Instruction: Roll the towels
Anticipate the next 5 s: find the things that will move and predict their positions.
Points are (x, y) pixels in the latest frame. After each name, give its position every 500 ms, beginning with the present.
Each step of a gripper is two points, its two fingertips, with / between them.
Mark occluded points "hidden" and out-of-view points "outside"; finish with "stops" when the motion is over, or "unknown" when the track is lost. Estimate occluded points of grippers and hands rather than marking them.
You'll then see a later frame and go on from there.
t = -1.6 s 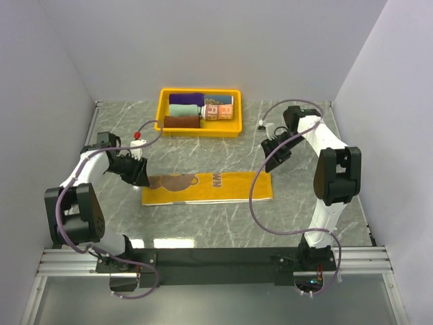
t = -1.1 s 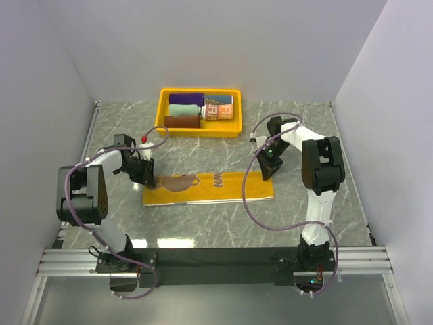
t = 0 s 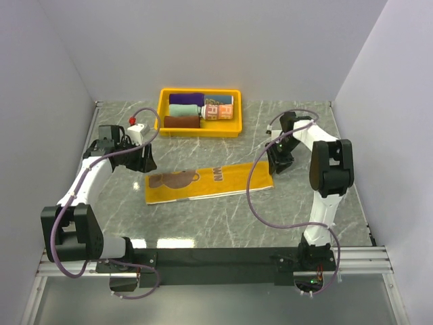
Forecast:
robot's left gripper: (146, 163)/(156, 166) (145, 163)/(156, 166) (145, 161)/(157, 165) (148, 156)/(163, 161) (142, 155)/(160, 157) (139, 159)/(158, 159) (142, 157)/(159, 161) (172, 182)/(172, 182) (177, 184)/(177, 184) (182, 156)/(183, 157) (176, 176)/(177, 176)
robot's right gripper: (270, 174)/(276, 173) (266, 178)/(268, 178) (286, 172)/(286, 172) (258, 172)/(258, 172) (234, 173)/(234, 173) (227, 175)/(227, 175) (223, 171)/(228, 171) (238, 166)/(241, 165) (242, 189)/(245, 189) (246, 184)/(250, 184) (241, 191)/(247, 189)

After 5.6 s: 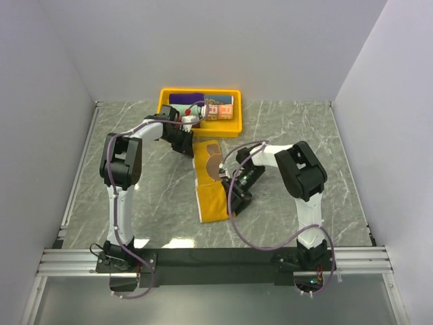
robot's left gripper: (193, 156)/(194, 157) (166, 147)/(181, 155) (174, 166)/(182, 185) (205, 217)/(203, 226) (207, 221)/(207, 222) (205, 229)/(205, 229) (207, 207)/(207, 207) (204, 197)/(204, 197) (205, 195)/(205, 195) (205, 194)/(205, 195) (196, 186)/(198, 191)
robot's right gripper: (228, 214)/(234, 215) (234, 199)/(239, 197) (216, 191)/(220, 190) (219, 200)/(220, 200) (220, 201)/(220, 201) (218, 192)/(218, 192) (219, 200)/(219, 200) (219, 192)/(223, 192) (228, 189)/(231, 189) (218, 192)/(219, 193) (219, 198)/(220, 198)

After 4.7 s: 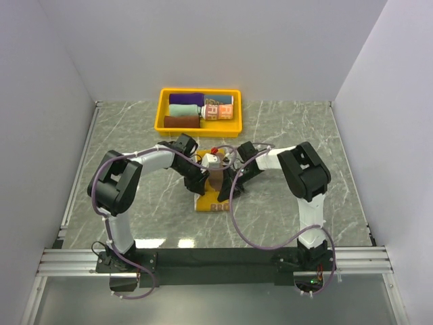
yellow towel with brown bear print: (212, 181) (212, 181) (212, 181) (212, 181) (212, 179) (212, 179) (210, 182) (203, 188) (202, 189) (199, 189) (198, 191)
robot's left gripper: (203, 191)/(204, 194) (187, 176)/(191, 189) (208, 194)/(208, 212) (210, 200)/(210, 212) (211, 205)/(211, 205) (210, 204)/(210, 204) (207, 205)/(207, 205) (201, 213)/(201, 213) (200, 214)/(200, 214) (197, 214)/(197, 214) (183, 197)/(185, 196)
robot's right gripper: (218, 200)/(219, 200) (220, 198)/(221, 199) (220, 198)/(220, 198) (220, 198)/(220, 198) (218, 194)/(221, 196) (245, 172)/(251, 174) (249, 191)/(257, 180) (217, 218)/(217, 203) (208, 220)/(206, 206) (204, 214)/(204, 212) (203, 214)/(203, 214)

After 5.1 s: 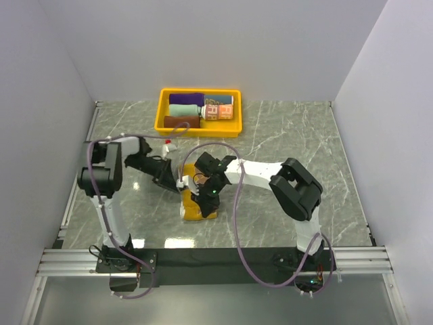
robot's left gripper: (178, 190)/(179, 190) (156, 178)/(159, 183) (189, 203)/(189, 218) (196, 206)/(195, 212) (198, 210)/(198, 211) (198, 206)/(198, 206) (198, 204)/(198, 204) (196, 207)/(197, 207) (195, 208)/(195, 208) stops
robot's right gripper: (204, 215)/(204, 215) (203, 214)/(203, 214) (201, 211)/(201, 211) (201, 210)/(201, 210) (208, 197)/(210, 197) (234, 176)/(235, 176) (232, 188)/(233, 187) (204, 215)/(203, 204) (203, 216)/(202, 209) (203, 213)/(201, 202) (200, 208)/(200, 208)

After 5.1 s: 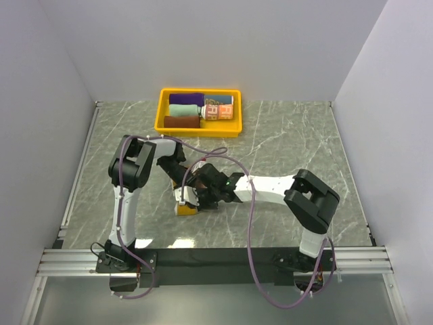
robot's left gripper: (192, 207)/(193, 207) (164, 173)/(166, 174) (162, 192)/(165, 199) (188, 202)/(188, 215) (192, 211)/(191, 212) (192, 211)/(192, 211) (194, 202)/(194, 202) (194, 201)/(194, 202) (194, 202)/(194, 202) (183, 185)/(185, 187) (156, 176)/(160, 184)
robot's right gripper: (200, 208)/(200, 208) (199, 212)/(199, 212) (198, 214)/(198, 214) (200, 213)/(200, 213) (200, 211)/(200, 211) (223, 177)/(226, 178) (244, 172)/(250, 168) (209, 207)/(212, 190) (200, 206)/(200, 201) (200, 206)/(200, 204) (201, 207)/(202, 205)

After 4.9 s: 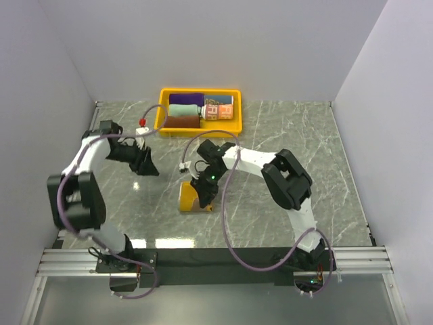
robot's left gripper: (156, 168)/(160, 173) (175, 199)/(175, 214) (192, 199)/(191, 213) (195, 207)/(194, 209) (195, 201)/(195, 203) (196, 191)/(196, 192) (196, 191)/(196, 191) (196, 191)/(196, 192) (176, 175)/(179, 176) (162, 169)/(168, 182) (191, 189)/(190, 205)
robot's right gripper: (202, 207)/(202, 205) (199, 209)/(200, 209) (200, 208)/(201, 208) (203, 205)/(206, 206) (224, 158)/(229, 158) (244, 178)/(247, 176) (205, 194)/(206, 182) (203, 196)/(202, 191) (201, 193)/(201, 193) (200, 194)/(201, 194) (201, 200)/(202, 200)

